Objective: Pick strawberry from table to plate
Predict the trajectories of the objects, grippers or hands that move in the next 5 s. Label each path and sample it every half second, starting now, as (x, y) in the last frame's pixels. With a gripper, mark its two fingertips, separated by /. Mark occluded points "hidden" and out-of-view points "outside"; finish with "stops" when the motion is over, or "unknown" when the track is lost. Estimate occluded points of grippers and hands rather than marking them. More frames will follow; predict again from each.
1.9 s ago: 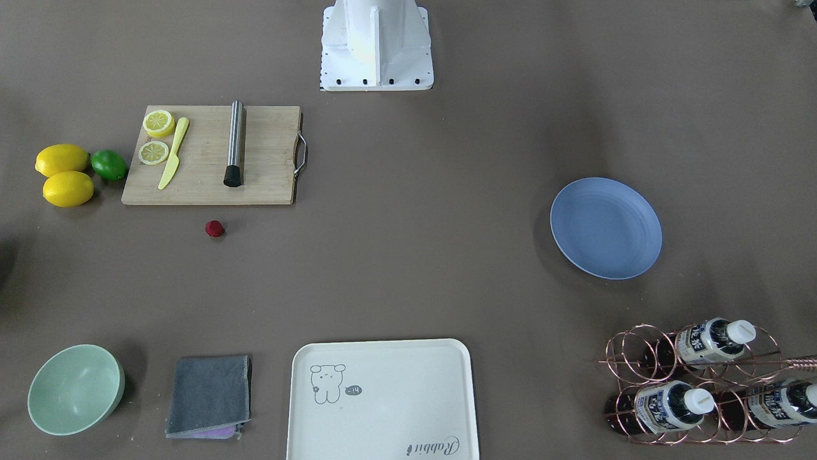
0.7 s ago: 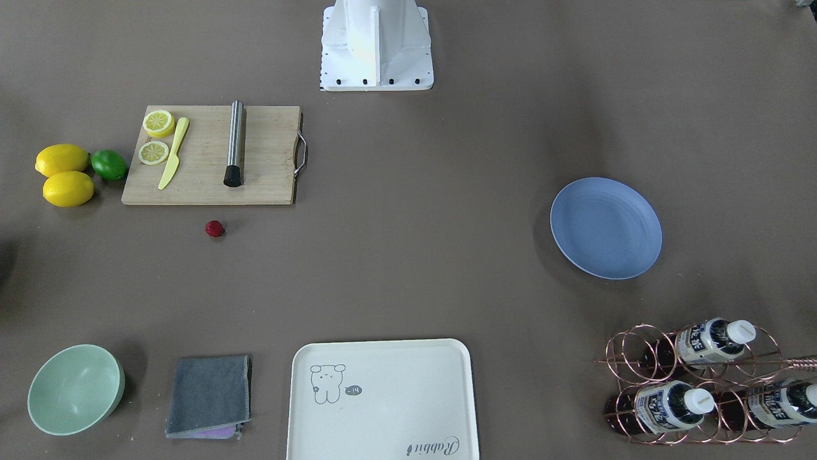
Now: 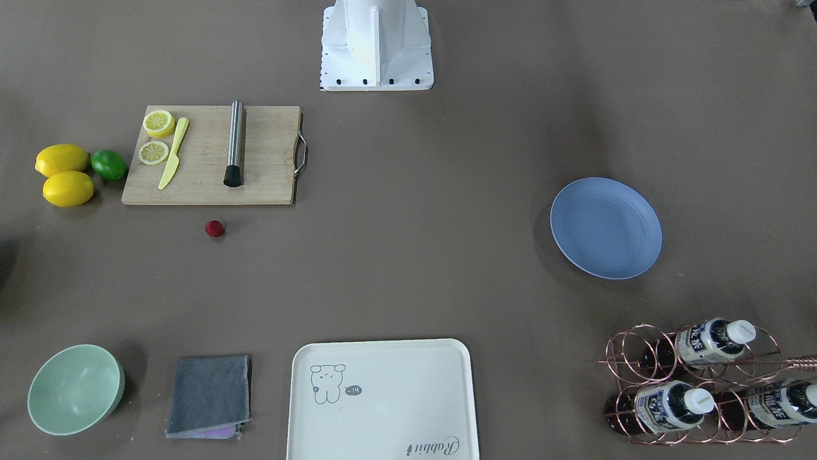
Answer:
blue plate: (606, 227) (606, 227) (606, 227) (606, 227) (605, 227) (603, 227) (557, 234) (502, 241) (419, 237) (390, 236) (385, 236)
robot's left gripper: outside outside (799, 210)/(757, 203) (707, 230)/(671, 223) (665, 232)/(634, 226) (647, 231)/(635, 228) (623, 228)/(622, 228) (558, 239)/(557, 238) (475, 232)/(474, 232) (444, 228)/(443, 228) (439, 226)/(437, 226)
robot's right gripper: outside outside (3, 213)/outside (70, 218)/(10, 230) stops

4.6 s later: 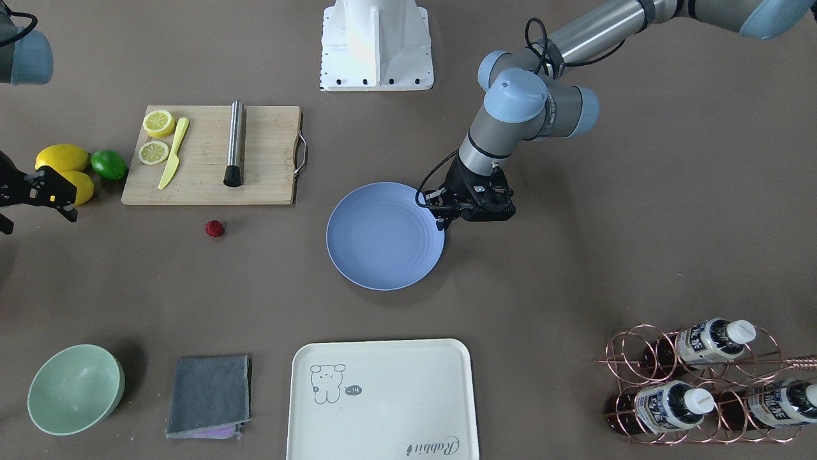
red strawberry: (214, 229) (214, 229) (214, 229) (214, 229) (214, 229) (214, 229) (217, 228) (232, 223) (270, 217) (314, 217) (359, 217)
robot's left gripper: (441, 228)/(440, 228) (445, 226)/(435, 226) (534, 219)/(491, 216) (655, 206)/(610, 199) (732, 195)/(686, 185) (739, 194)/(692, 184) (739, 194)/(692, 185) (740, 194)/(693, 185) (763, 194)/(716, 186) outside/(810, 174) outside
robot's right gripper: (73, 218)/(13, 229) (79, 218)/(20, 229) (142, 220)/(87, 229) (216, 220)/(166, 225) (229, 234)/(184, 236) (236, 233)/(194, 235) (230, 235)/(205, 235) (239, 230)/(223, 230) (280, 223)/(264, 223) (332, 220)/(316, 219) (374, 219)/(359, 217)

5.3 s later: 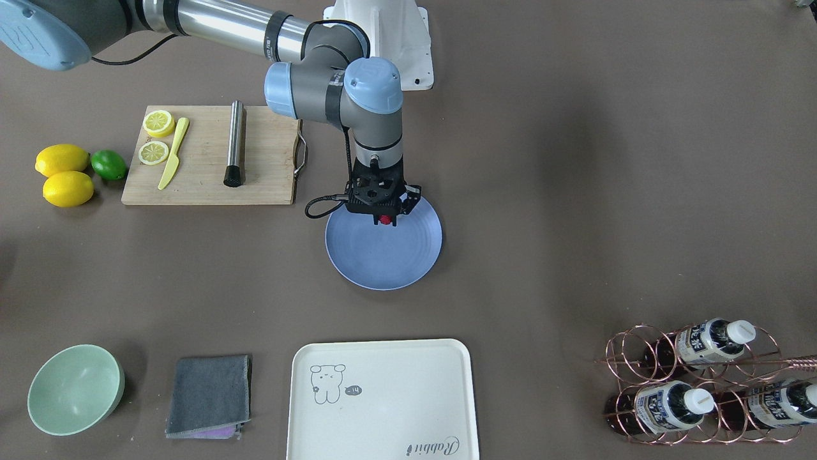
red strawberry: (386, 217) (383, 228) (380, 238) stops
robot's right gripper: (393, 225)/(378, 224) (395, 240)/(380, 239) (388, 245)/(373, 244) (400, 246)/(362, 244) (388, 252)/(341, 251) (252, 273)/(199, 277) (60, 273)/outside outside outside outside outside

